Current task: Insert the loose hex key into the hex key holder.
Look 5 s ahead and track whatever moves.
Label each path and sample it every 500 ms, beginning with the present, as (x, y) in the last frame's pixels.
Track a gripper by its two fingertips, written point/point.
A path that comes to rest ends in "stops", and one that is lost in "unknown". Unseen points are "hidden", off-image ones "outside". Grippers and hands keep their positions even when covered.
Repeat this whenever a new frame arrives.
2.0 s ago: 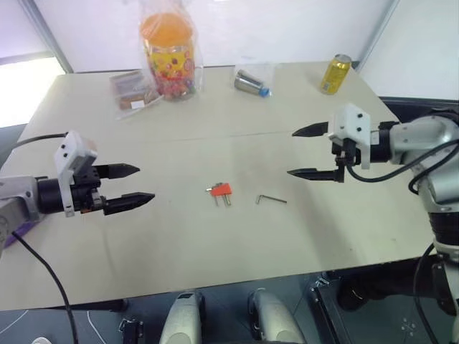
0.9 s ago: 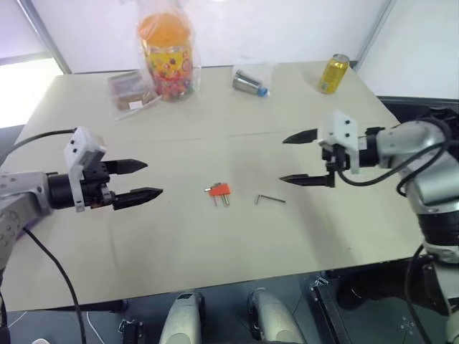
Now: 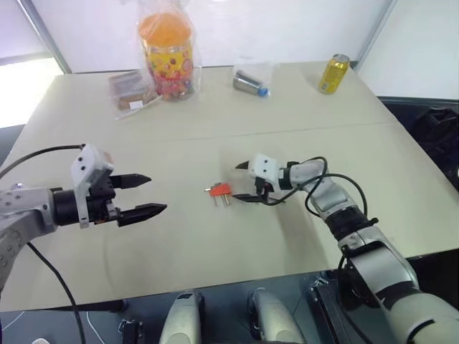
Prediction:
orange hex key holder: (221, 191) (214, 191) (212, 192) (213, 189) (226, 168) (211, 128) (196, 122) (196, 123) (199, 124) (198, 126) (197, 132)
left gripper: (152, 179)/(168, 206) (151, 179)/(166, 206) (151, 179)/(167, 206) (152, 175)/(168, 203) (158, 161)/(175, 188) (178, 122)/(196, 146) (195, 109)/(213, 132) (204, 105)/(212, 118) (198, 111)/(210, 118) (197, 115)/(209, 123) (197, 122)/(208, 130)
right gripper: (235, 168)/(232, 196) (224, 171)/(221, 199) (220, 174)/(216, 202) (218, 179)/(216, 197) (231, 162)/(231, 174) (216, 119)/(219, 136) (203, 110)/(208, 129) (204, 111)/(208, 130) (205, 113)/(209, 130) (226, 113)/(224, 144) (257, 144)/(254, 178)

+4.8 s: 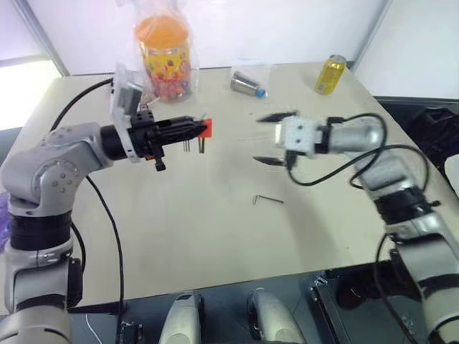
orange hex key holder: (196, 129) (198, 137) (198, 138) (199, 138) (201, 127) (202, 114) (202, 109) stops
silver L-shaped hex key: (268, 199) (265, 199) (265, 199) (257, 177) (246, 89) (225, 55) (213, 67) (213, 70) (213, 71) (211, 73) (212, 75)
left gripper: (196, 118)/(208, 126) (198, 128)/(209, 135) (198, 129)/(209, 136) (200, 128)/(210, 135) (200, 118)/(211, 124) (200, 105)/(212, 111) (200, 100)/(212, 107) stops
right gripper: (256, 120)/(252, 158) (258, 181)/(255, 208) (257, 186)/(253, 200) (249, 167)/(246, 172) (246, 72)/(244, 76) (227, 33)/(224, 38) (213, 44)/(211, 50) (214, 47)/(211, 53) (213, 49)/(211, 55) stops

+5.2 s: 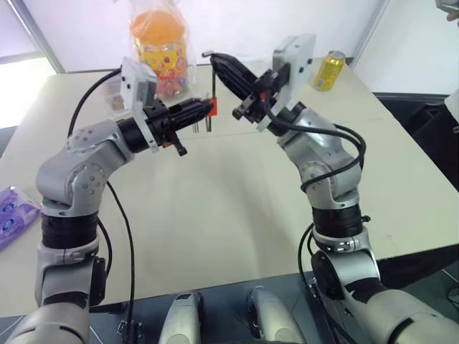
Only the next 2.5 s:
orange hex key holder: (204, 109) (205, 110) (227, 140) (241, 164) (245, 181) (249, 188)
silver L-shaped hex key: (213, 76) (214, 112) (236, 144) (248, 166) (252, 181) (255, 187)
left gripper: (202, 100)/(214, 105) (203, 100)/(214, 107) (227, 133)/(235, 138) (229, 150)/(242, 153) (221, 158)/(239, 161) (202, 145)/(224, 153)
right gripper: (213, 53)/(210, 59) (227, 58)/(194, 89) (289, 128)/(265, 156) (295, 129)/(269, 156) (294, 132)/(268, 158) (293, 134)/(267, 159)

